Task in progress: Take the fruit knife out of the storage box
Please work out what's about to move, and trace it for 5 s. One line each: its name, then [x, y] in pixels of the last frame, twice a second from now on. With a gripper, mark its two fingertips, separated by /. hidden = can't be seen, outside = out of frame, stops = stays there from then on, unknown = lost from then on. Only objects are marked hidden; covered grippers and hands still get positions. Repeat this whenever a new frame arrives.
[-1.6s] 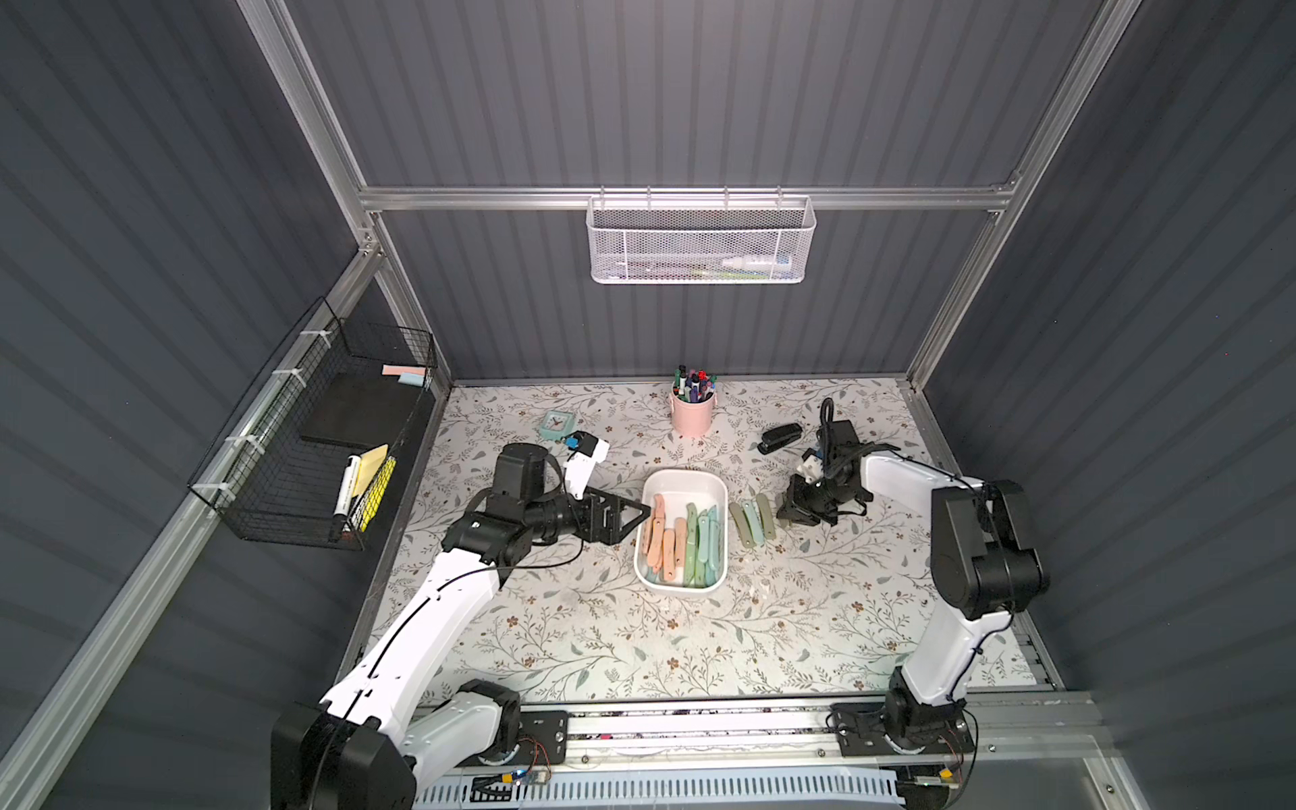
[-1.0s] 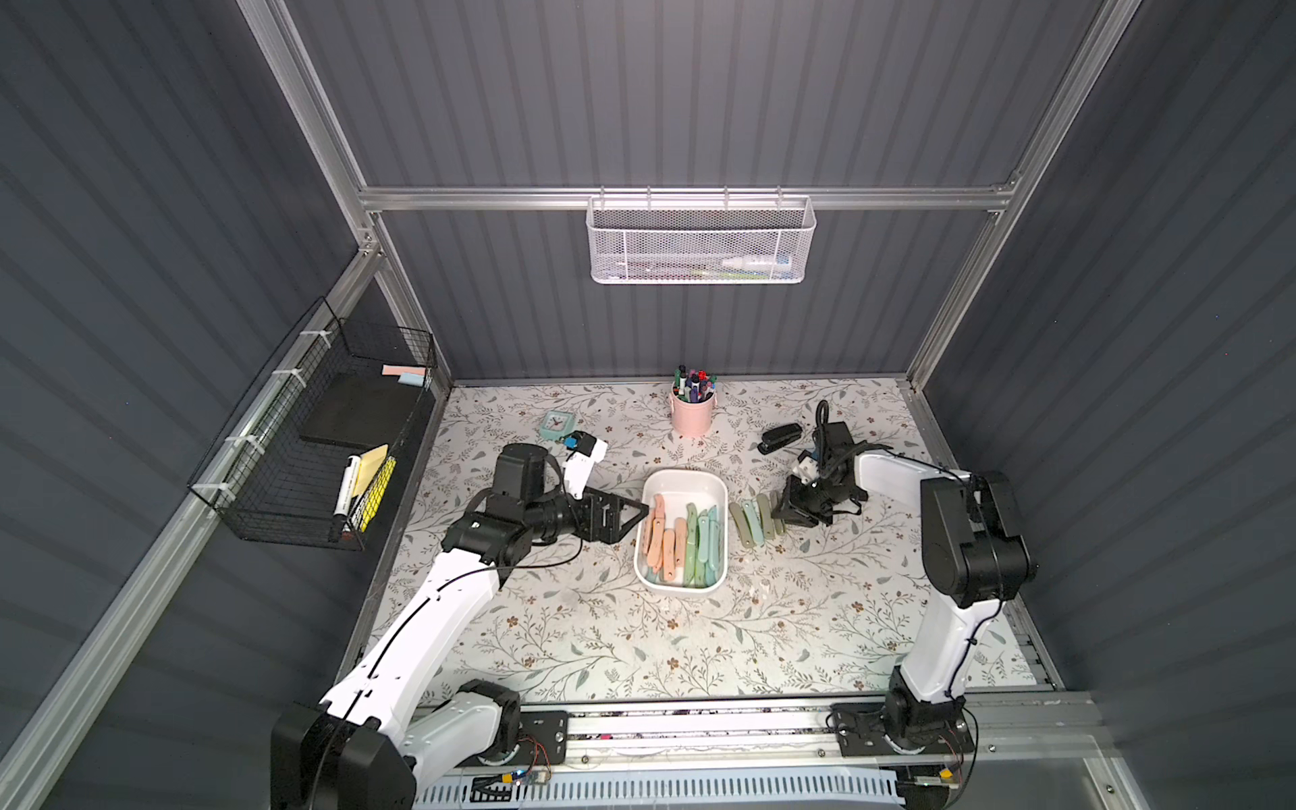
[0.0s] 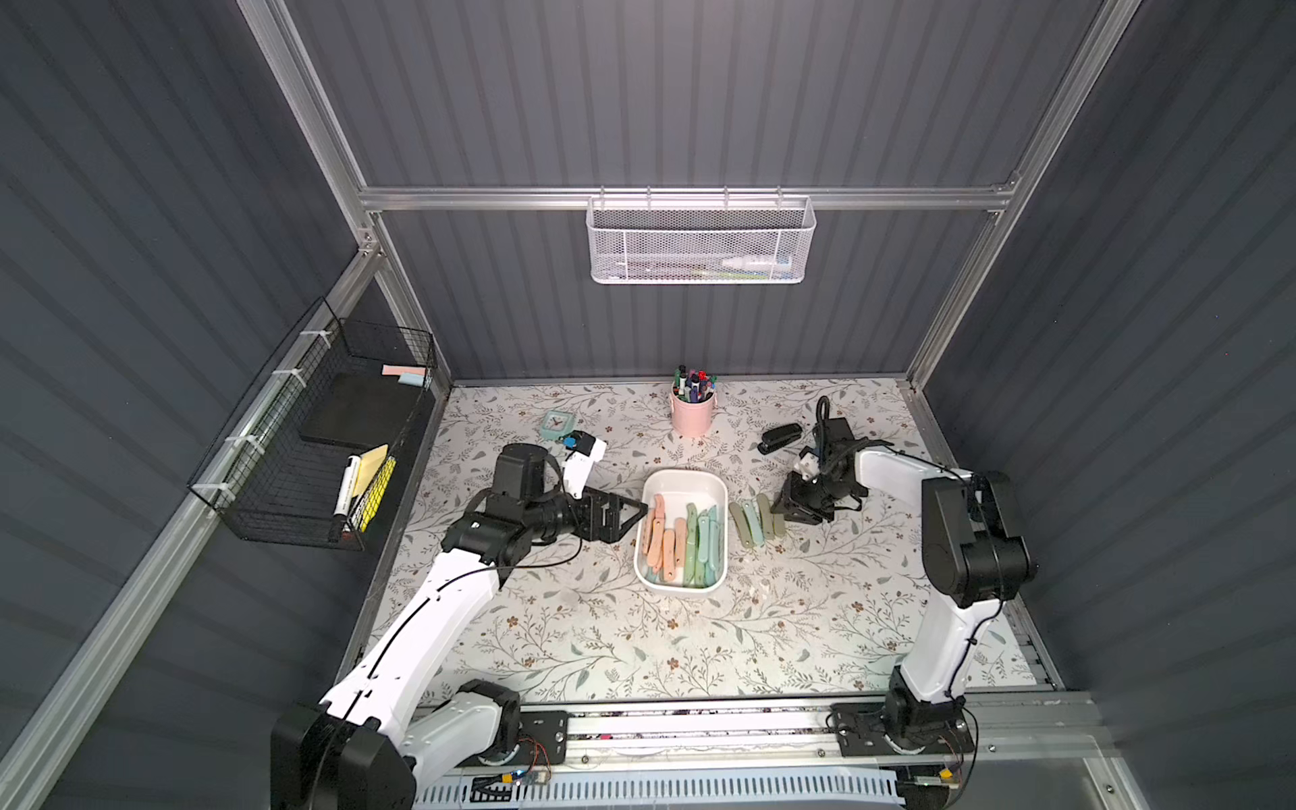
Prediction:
robot's left gripper: [610, 497]/[647, 507] [608, 497]/[646, 507] [607, 496]/[645, 506] [593, 491]/[635, 501] [580, 487]/[626, 495] stops
robot's right gripper: [771, 512]/[785, 519] [768, 512]/[781, 520] [766, 501]/[789, 509] [721, 487]/[752, 488] [666, 531]/[685, 526] [660, 558]/[678, 554] [663, 558]/[675, 555] [669, 540]/[680, 537] [666, 549]/[681, 545] stops

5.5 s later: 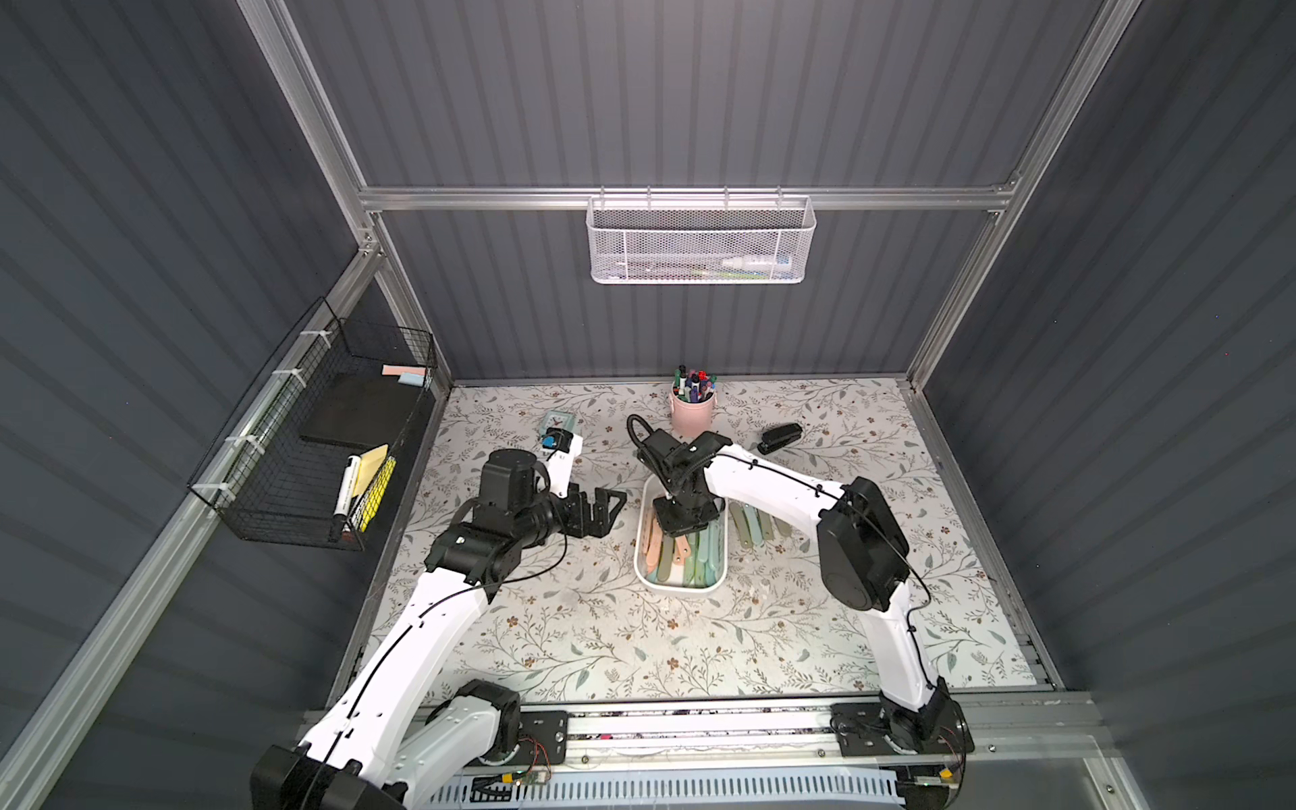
pink fruit knife: [680, 539] [719, 510] [753, 510] [785, 517] stops
robot's left gripper: [580, 488]/[625, 496] [609, 496]/[646, 508] [612, 498]/[648, 510] [612, 497]/[648, 509] [610, 497]/[647, 508] [609, 496]/[646, 508] [608, 496]/[645, 507] [607, 496]/[645, 507] [606, 495]/[644, 506] [583, 488]/[627, 496] [575, 486]/[621, 493]
robot's right gripper: [673, 534]/[684, 531] [705, 511]/[715, 509] [777, 507]/[787, 507] [789, 520]/[799, 520] [777, 520]/[787, 520] [775, 514]/[788, 514] [774, 514]/[787, 514] [772, 515]/[786, 515] [774, 501]/[794, 501] [682, 513]/[704, 508] [655, 544]/[676, 537]

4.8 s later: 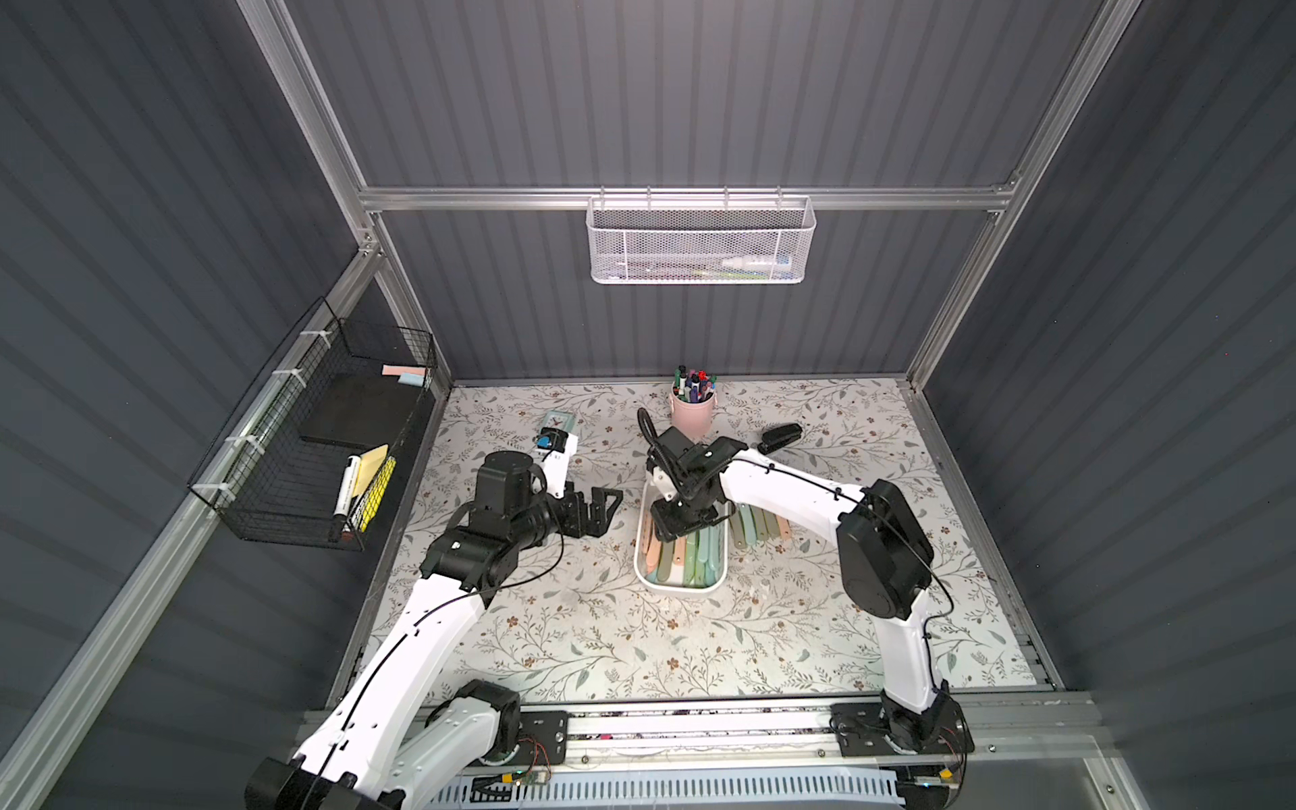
pink fruit knife: [656, 543] [656, 543] [660, 543] [664, 541] [685, 531] [733, 527] [781, 523] [810, 520] [810, 520] [805, 522] [796, 520]
robot's left gripper: [575, 486]/[622, 493] [581, 487]/[626, 496] [595, 490]/[636, 502] [595, 490]/[636, 502] [597, 491]/[637, 503] [611, 494]/[647, 507] stops
robot's right gripper: [658, 537]/[679, 529] [652, 544]/[673, 540] [649, 545]/[664, 544] [656, 545]/[666, 544] [665, 525]/[676, 524] [718, 501]/[730, 501] [791, 501]/[803, 503] [787, 514]/[800, 515] [796, 517]/[818, 516] [797, 525]/[810, 524] [790, 521]/[801, 522]

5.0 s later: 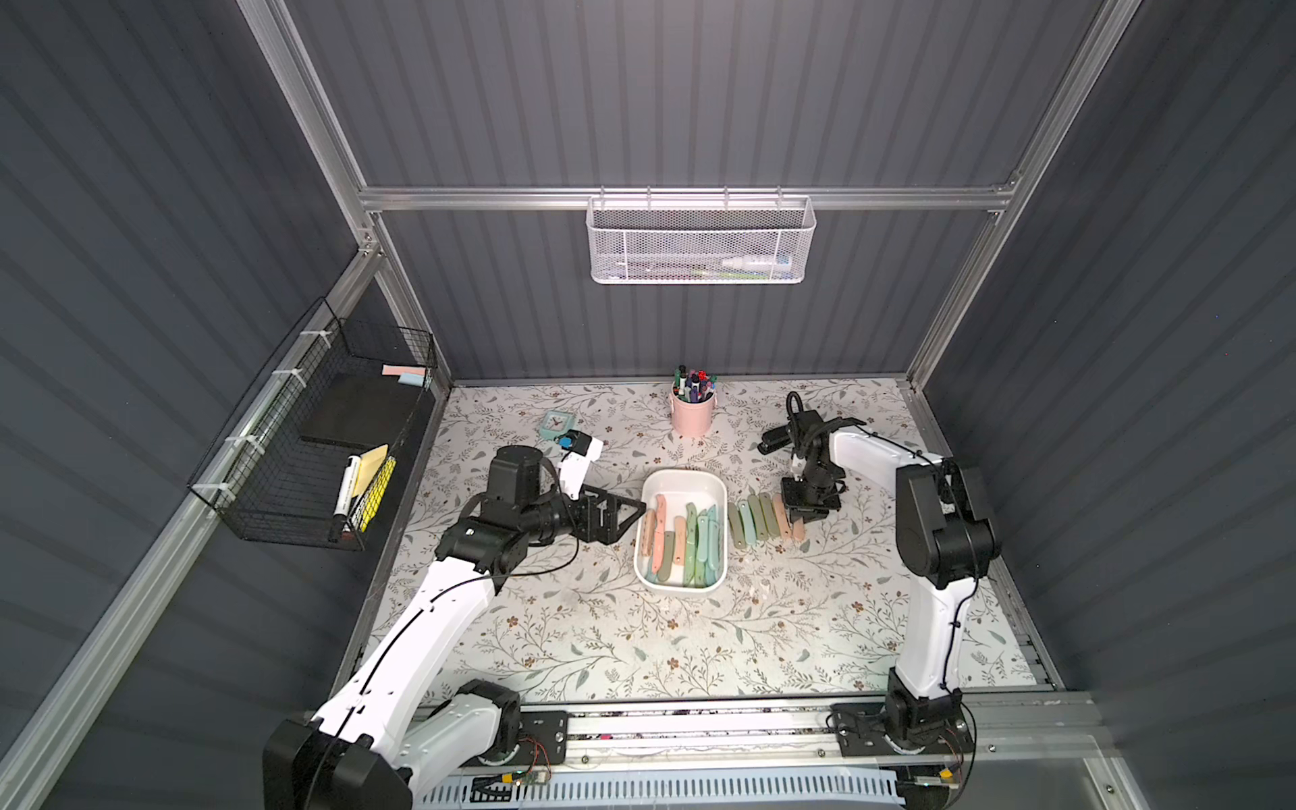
robot's left gripper: [608, 494]/[645, 506] [607, 493]/[645, 506] [607, 493]/[645, 505] [598, 492]/[638, 502] [584, 488]/[628, 497] stops
robot's right gripper: [790, 521]/[802, 522] [785, 514]/[800, 516] [784, 509]/[802, 511] [729, 498]/[751, 498] [677, 517]/[697, 515] [680, 542]/[700, 539] [685, 552]/[708, 548] [692, 553]/[711, 549] [694, 546]/[714, 541] [701, 542]/[713, 539] [699, 534]/[710, 532]

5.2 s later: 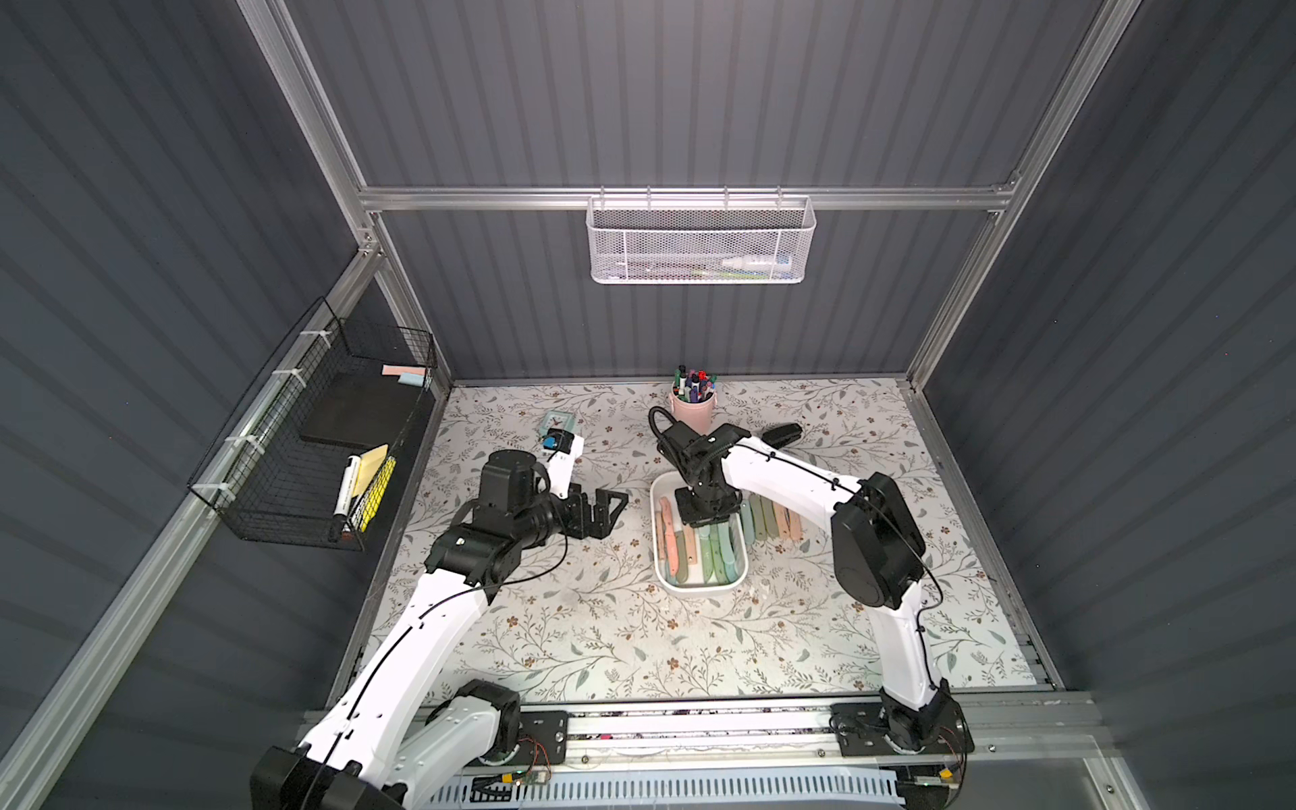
mint green fruit knife: [711, 526] [725, 510] [804, 512] [806, 521] [806, 522] [806, 522] [806, 522] [806, 522] hidden hidden hidden
robot's left gripper: [582, 488]/[627, 497] [602, 493]/[641, 504] [610, 494]/[646, 507] [610, 494]/[646, 507] [608, 494]/[645, 506] [607, 493]/[645, 505] [599, 491]/[640, 502] [582, 489]/[627, 497] stops
robot's right gripper: [697, 524]/[708, 522] [712, 508]/[723, 506] [796, 515]/[808, 516] [802, 525]/[814, 525] [802, 527]/[815, 527] [802, 522]/[818, 522] [777, 490]/[801, 490] [696, 508]/[733, 504] [665, 517]/[715, 512] [663, 520]/[693, 515] [678, 528]/[696, 525]

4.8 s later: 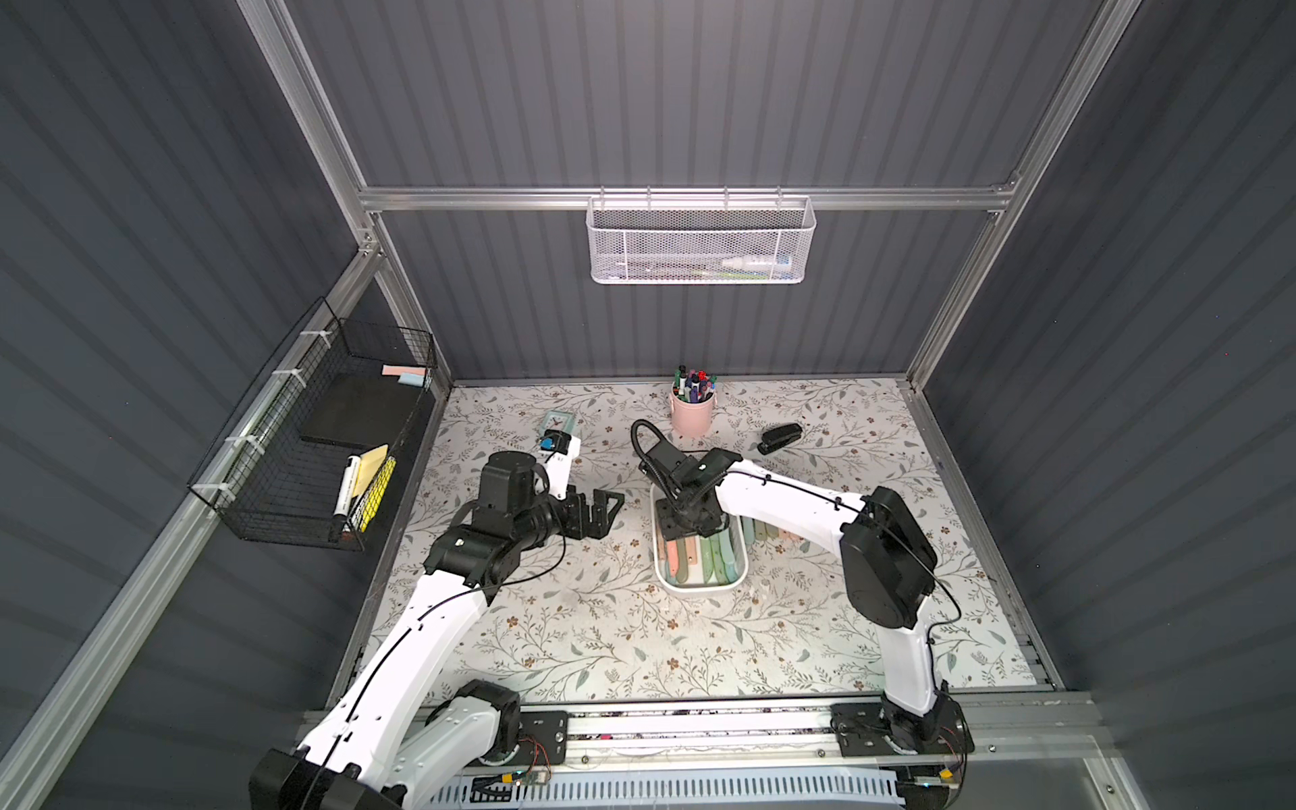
pink fruit knife: [691, 541] [691, 541] [691, 541] [691, 539] [692, 537] [693, 524] [719, 501] [799, 511] [822, 521] stops
robot's left gripper: [577, 489]/[623, 497] [577, 489]/[623, 497] [577, 489]/[623, 497] [577, 489]/[623, 497] [577, 489]/[623, 497] [586, 489]/[630, 499] [610, 494]/[647, 507] stops
robot's right gripper: [669, 530]/[690, 525] [685, 529]/[698, 527] [685, 541]/[700, 539] [683, 545]/[699, 543] [688, 544]/[699, 542] [685, 531]/[695, 529] [706, 501]/[716, 500] [799, 504]/[810, 506] [817, 527]/[828, 529] [811, 525]/[828, 528] [817, 513]/[836, 516]

